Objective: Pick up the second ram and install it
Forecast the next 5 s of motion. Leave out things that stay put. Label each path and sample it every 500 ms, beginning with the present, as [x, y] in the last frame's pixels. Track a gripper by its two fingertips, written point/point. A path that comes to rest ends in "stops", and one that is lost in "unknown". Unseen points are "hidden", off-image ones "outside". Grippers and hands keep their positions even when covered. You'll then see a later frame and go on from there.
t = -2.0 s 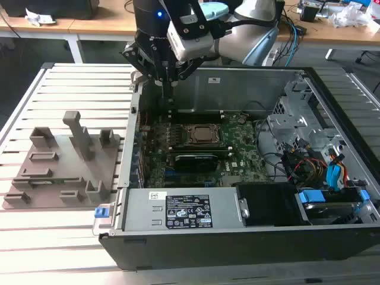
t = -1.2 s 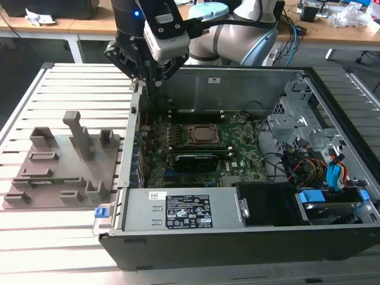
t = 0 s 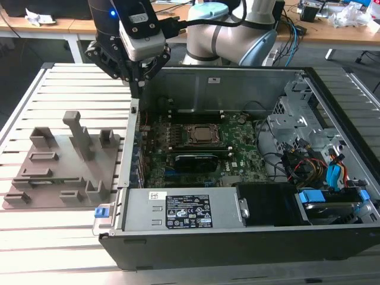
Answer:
gripper: [135, 105]/[135, 105] [128, 105]/[127, 105] [117, 105]/[117, 105] [98, 105]/[97, 105] [78, 106]/[77, 106] [58, 106]/[57, 106] [42, 107]/[42, 107] [23, 107]/[22, 107] [8, 108]/[8, 108] outside outside

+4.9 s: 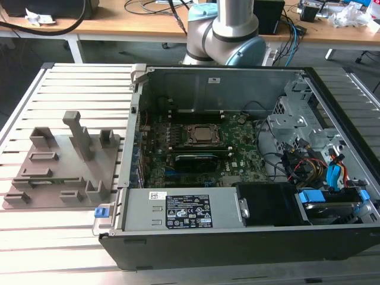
gripper: outside outside outside outside [6, 111]/[5, 111] [22, 112]/[22, 112] [33, 112]/[33, 112] [44, 112]/[44, 112] [52, 112]/[51, 112] [58, 112]/[58, 112] [66, 112]/[66, 112]

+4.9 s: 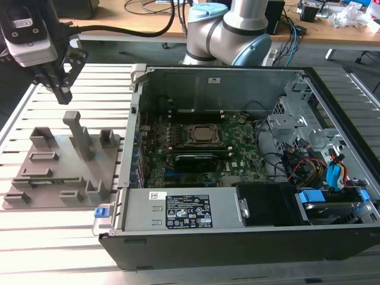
gripper: [65, 112]/[64, 112] [65, 112]/[65, 112] [57, 112]/[57, 112] [47, 114]/[46, 114] [36, 118]/[36, 118] [34, 118]/[34, 118] stops

